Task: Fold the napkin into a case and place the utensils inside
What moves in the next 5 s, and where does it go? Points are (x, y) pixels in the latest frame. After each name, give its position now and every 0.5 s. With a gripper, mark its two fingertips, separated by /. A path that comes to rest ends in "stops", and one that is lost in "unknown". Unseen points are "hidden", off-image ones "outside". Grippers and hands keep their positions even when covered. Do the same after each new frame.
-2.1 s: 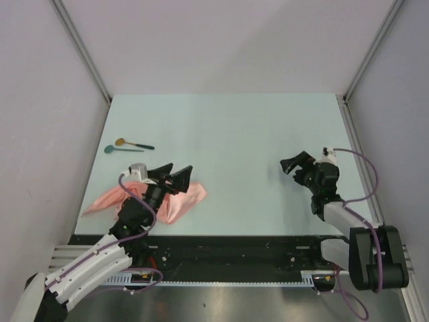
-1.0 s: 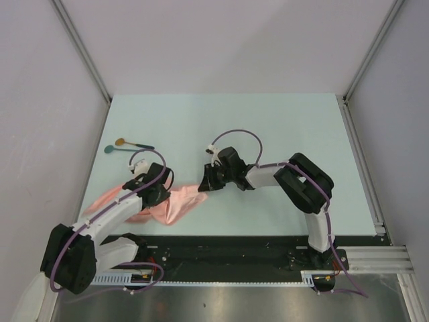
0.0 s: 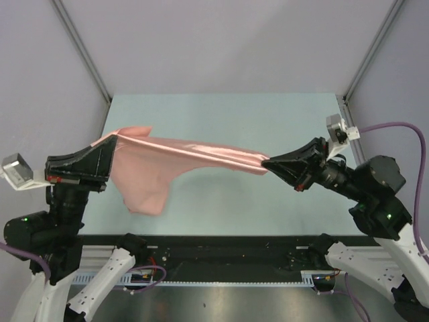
pink napkin: (168, 164) (206, 171) (227, 172) (228, 172) (231, 170) (233, 168) (233, 168) (233, 168) (232, 163) (226, 142) (218, 160)
robot's left gripper: (114, 130)/(114, 130) (188, 87)/(188, 87) (212, 112)/(228, 108) (175, 161)/(191, 154) (167, 187)/(177, 182) (160, 198)/(172, 191) (159, 209)/(168, 202) (165, 204)/(168, 202) (169, 199)/(169, 199) (146, 113)/(146, 113) (107, 107)/(107, 107)
robot's right gripper: (260, 159)/(260, 159) (277, 123)/(277, 123) (284, 132)/(293, 136) (274, 165)/(292, 169) (275, 170)/(282, 173) (280, 158)/(299, 166) (289, 184)/(300, 193) (283, 219)/(295, 227) (285, 219)/(285, 219) (310, 142)/(310, 142) (343, 142)/(343, 142)

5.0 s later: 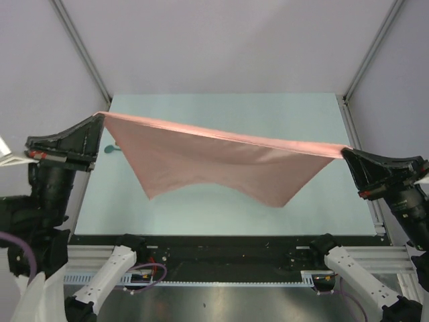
pink napkin: (218, 160) (233, 175) (235, 170) (228, 159) (224, 122) (211, 134) (227, 167) (233, 179) (237, 165) (236, 177) (236, 182)
robot's left gripper: (102, 109)/(102, 109) (174, 102)/(174, 102) (190, 115)/(190, 115) (172, 104)/(172, 104) (143, 66)/(143, 66) (102, 85)/(102, 85) (143, 76)/(143, 76) (191, 110)/(191, 110) (194, 110)/(194, 110) (176, 157)/(176, 157) (172, 189)/(172, 189)
robot's right gripper: (344, 144)/(344, 144) (314, 122)/(314, 122) (289, 129)/(289, 129) (278, 119)/(278, 119) (315, 96)/(315, 96) (335, 128)/(335, 128) (328, 116)/(328, 116) (301, 132)/(301, 132) (296, 128)/(296, 128) (298, 179)/(298, 179) (297, 208)/(297, 208)

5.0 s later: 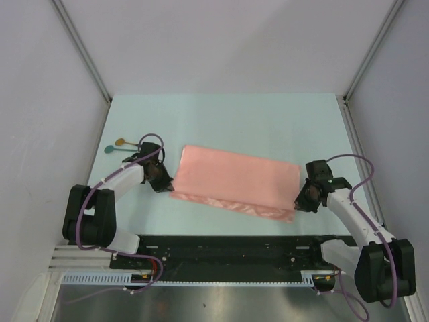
robot's left gripper: (172, 189)/(172, 189) (172, 189)/(172, 189) (170, 186)/(170, 186) (170, 189)/(170, 189) (170, 191)/(170, 191) (169, 195)/(169, 195) (169, 195)/(169, 195) (167, 195)/(168, 194) (161, 185)/(174, 178) (193, 162)/(195, 161) (197, 158)/(197, 158)
robot's right gripper: (297, 207)/(297, 207) (295, 213)/(295, 213) (293, 213)/(293, 213) (292, 219)/(292, 219) (292, 219)/(292, 219) (292, 219)/(292, 219) (292, 221)/(292, 221) (287, 218)/(296, 225) (291, 191)/(308, 205) (294, 180)/(304, 186) (295, 175)/(304, 180)

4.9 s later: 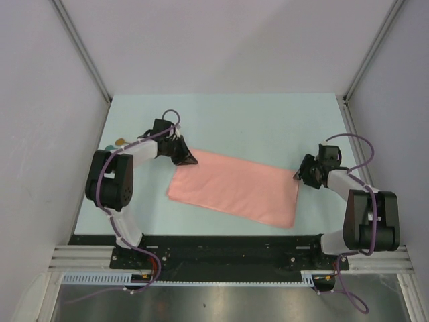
pink napkin: (234, 187) (234, 187) (234, 187) (238, 180) (238, 180) (238, 180) (238, 180) (238, 179) (250, 179) (250, 178) (234, 177)
robot's left gripper: (197, 162)/(197, 162) (189, 158)/(189, 158) (188, 158)/(188, 158) (188, 156)/(189, 156) (191, 155)/(198, 152) (218, 177)/(225, 177) (238, 178)/(245, 180) (216, 168)/(222, 168) (210, 168)/(216, 167) (209, 166)/(213, 164) (192, 171)/(197, 169)
robot's right gripper: (295, 177)/(305, 182) (296, 174)/(303, 178) (298, 174)/(298, 174) (297, 160)/(297, 160) (301, 162)/(312, 169) (301, 192)/(308, 197) (295, 186)/(305, 191) (295, 185)/(297, 186) (303, 184)/(303, 184) (300, 165)/(300, 165) (234, 163)/(234, 163)

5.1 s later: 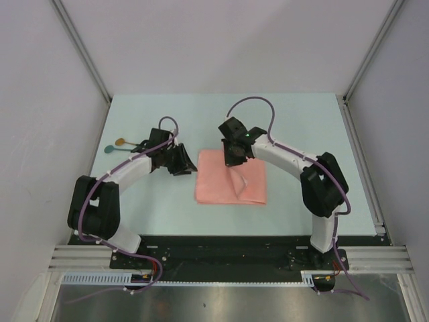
pink napkin: (231, 177) (229, 177) (227, 176) (227, 176) (227, 176) (227, 176) (227, 176) (227, 176) (227, 176) (227, 176) (228, 167)
robot's left gripper: (191, 172)/(196, 169) (189, 171)/(194, 168) (188, 171)/(192, 168) (186, 171)/(191, 169) (186, 171)/(191, 169) (188, 172)/(194, 168) (209, 176)/(211, 176) (200, 195)/(202, 195) (198, 166)/(203, 164) (198, 166)/(203, 165) (193, 159)/(199, 156)
robot's right gripper: (230, 165)/(230, 165) (213, 166)/(213, 166) (208, 170)/(208, 170) (205, 172)/(205, 172) (204, 174)/(204, 174) (201, 169)/(213, 171) (234, 191)/(236, 191) (246, 203)/(247, 203) (250, 187)/(260, 190) (252, 200)/(256, 202) (262, 176)/(262, 176)

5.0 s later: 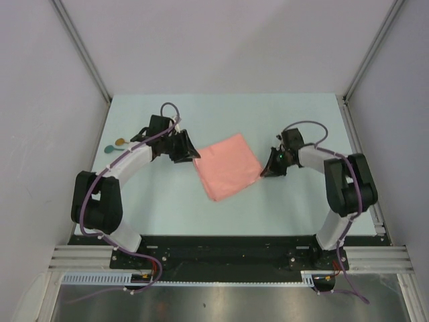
pink napkin: (228, 167) (230, 153) (231, 150) (229, 155) (227, 165) (226, 176) stops
robot's left gripper: (193, 159)/(199, 156) (193, 147)/(205, 142) (194, 159)/(205, 156) (201, 165)/(201, 165) (210, 204)/(210, 204) (204, 206)/(214, 200) (195, 164)/(196, 164) (195, 164)/(195, 164) (191, 165)/(192, 164) (192, 162)/(192, 162) (191, 166)/(191, 166)
robot's right gripper: (263, 176)/(263, 176) (259, 130)/(271, 132) (255, 166)/(268, 171) (251, 177)/(263, 181) (264, 183)/(272, 187) (262, 188)/(269, 191) (244, 153)/(249, 154) (231, 148)/(231, 148) (231, 141)/(231, 141) (207, 144)/(208, 145) (196, 177)/(196, 177)

